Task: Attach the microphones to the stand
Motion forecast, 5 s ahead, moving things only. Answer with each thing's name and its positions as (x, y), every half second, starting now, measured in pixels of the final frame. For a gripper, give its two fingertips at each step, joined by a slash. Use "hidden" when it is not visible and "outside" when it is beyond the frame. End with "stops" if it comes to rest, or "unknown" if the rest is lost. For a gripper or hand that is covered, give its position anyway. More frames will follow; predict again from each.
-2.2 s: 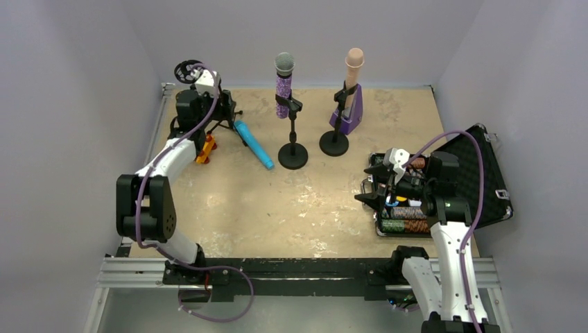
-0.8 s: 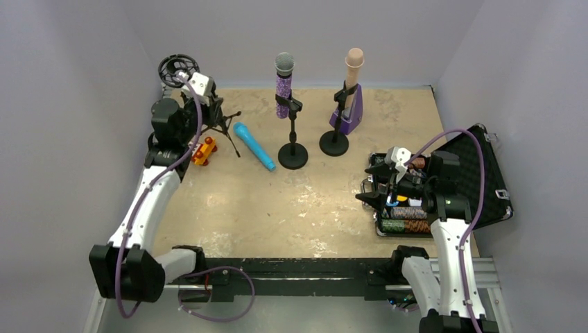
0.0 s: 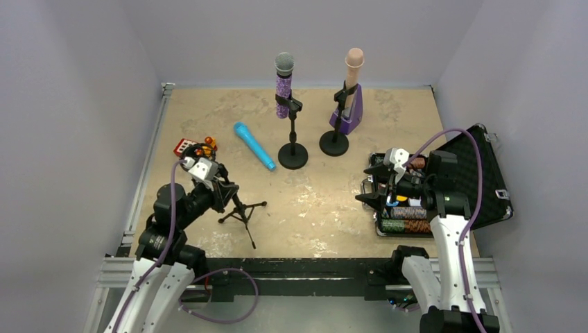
robot's left gripper: (235, 184)/(237, 184) (239, 180)/(241, 181) (240, 179)/(241, 181) (228, 180)/(244, 191) (222, 187)/(242, 205) (216, 198)/(235, 221) (204, 206)/(225, 228) stops
robot's right gripper: (356, 195)/(364, 171) (356, 197)/(363, 173) (355, 198)/(362, 174) (355, 200)/(362, 175) (343, 207)/(344, 181) (293, 190)/(294, 165) (259, 171)/(266, 154) (260, 175)/(269, 160) (264, 172)/(273, 159) (267, 174)/(271, 168) (278, 183)/(282, 176)

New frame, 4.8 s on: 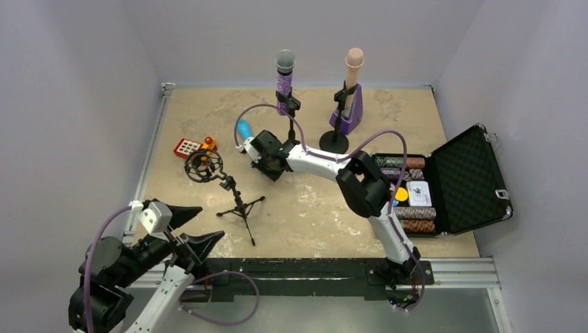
blue microphone: (255, 144) (254, 144) (252, 145) (250, 146) (249, 148) (259, 159) (269, 170) (271, 175) stops
purple glitter microphone: (284, 82) (284, 81) (285, 79) (285, 78) (286, 77) (298, 85) (310, 93) (302, 90) (296, 90) (298, 91) (305, 98)
black round-base microphone stand: (291, 132) (290, 131) (289, 130) (288, 128) (288, 127) (293, 133) (299, 138) (298, 139) (300, 141) (300, 143) (306, 149)
robot's left gripper: (203, 208)/(223, 231) (203, 209)/(223, 231) (201, 209)/(221, 232) (199, 209)/(219, 233) (197, 211)/(217, 236) (197, 212)/(217, 237) (197, 214)/(217, 240) (195, 217)/(214, 244) stops
robot's right gripper: (272, 176)/(274, 173) (264, 171)/(272, 160) (253, 166)/(262, 156) (259, 167)/(265, 160) (260, 168)/(264, 162) (272, 178)/(276, 173) (290, 194)/(294, 188) (283, 194)/(289, 183) (266, 183)/(273, 171) (255, 193)/(263, 183) (254, 201)/(260, 192)

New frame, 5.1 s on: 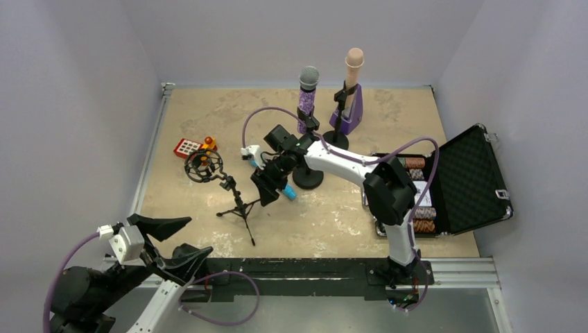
blue microphone: (271, 175) (271, 175) (271, 175) (271, 175) (271, 175) (271, 175) (268, 177) (261, 181) stops
purple glitter microphone: (307, 99) (317, 113) (336, 134) (329, 124) (328, 110) (322, 94) (329, 93) (313, 108) stops
black round-base microphone stand: (308, 151) (323, 167) (339, 182) (337, 179) (333, 179) (323, 164) (316, 151) (313, 157) stops
robot's right gripper: (263, 205)/(268, 194) (295, 215)/(295, 200) (312, 218)/(308, 200) (301, 207)/(296, 189) (293, 197)/(290, 179) (271, 149)/(271, 130) (290, 184)/(288, 166) (286, 204)/(283, 186) (281, 219)/(275, 202) (271, 210)/(271, 194) (268, 202)/(274, 189)

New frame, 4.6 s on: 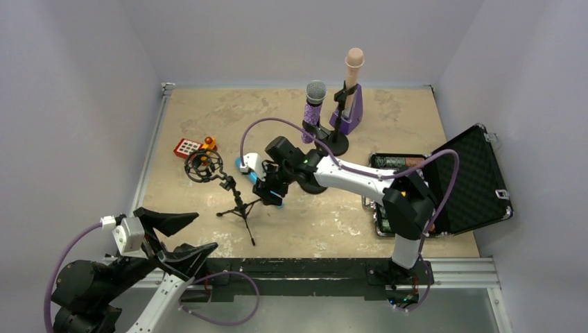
blue microphone: (259, 182) (260, 184) (262, 187) (262, 188) (270, 197) (278, 206) (286, 212) (296, 195) (294, 154) (279, 137) (262, 145)
robot's left gripper: (198, 214)/(216, 242) (198, 217)/(216, 243) (196, 220)/(214, 246) (194, 220)/(212, 248) (192, 219)/(210, 246) (189, 215)/(206, 240) (189, 213)/(205, 239) (203, 198)/(216, 223) (226, 168)/(235, 185) (256, 132)/(266, 143) (279, 126)/(284, 129)
robot's right gripper: (265, 203)/(268, 187) (269, 200)/(275, 191) (273, 198)/(276, 191) (280, 200)/(283, 193) (296, 213)/(298, 205) (309, 218)/(310, 209) (317, 220)/(317, 211) (325, 214)/(326, 205) (321, 174)/(323, 164) (299, 161)/(300, 153) (299, 163)/(299, 154)

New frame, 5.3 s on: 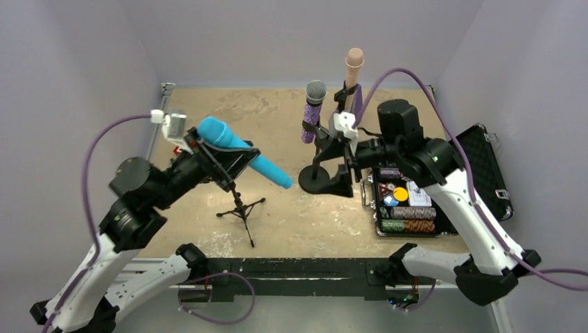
blue microphone: (245, 153) (180, 160) (176, 153) (181, 150) (186, 141) (190, 141) (196, 158) (199, 167) (199, 172) stops
robot's left gripper: (251, 142)/(257, 148) (179, 152)/(191, 160) (183, 144)/(196, 151) (186, 143)/(199, 149) (181, 127)/(195, 132) (186, 132)/(201, 136) (195, 147)/(208, 150) (193, 157)/(218, 161) (168, 169)/(199, 173) (163, 193)/(189, 209) (170, 197)/(194, 215)
robot's right gripper: (317, 189)/(316, 159) (342, 211)/(344, 181) (344, 212)/(346, 184) (345, 211)/(347, 183) (345, 211)/(347, 183) (345, 211)/(348, 183) (345, 211)/(347, 183) (345, 211)/(347, 184) (345, 211)/(347, 184) (354, 192)/(366, 165) (379, 150)/(410, 135)

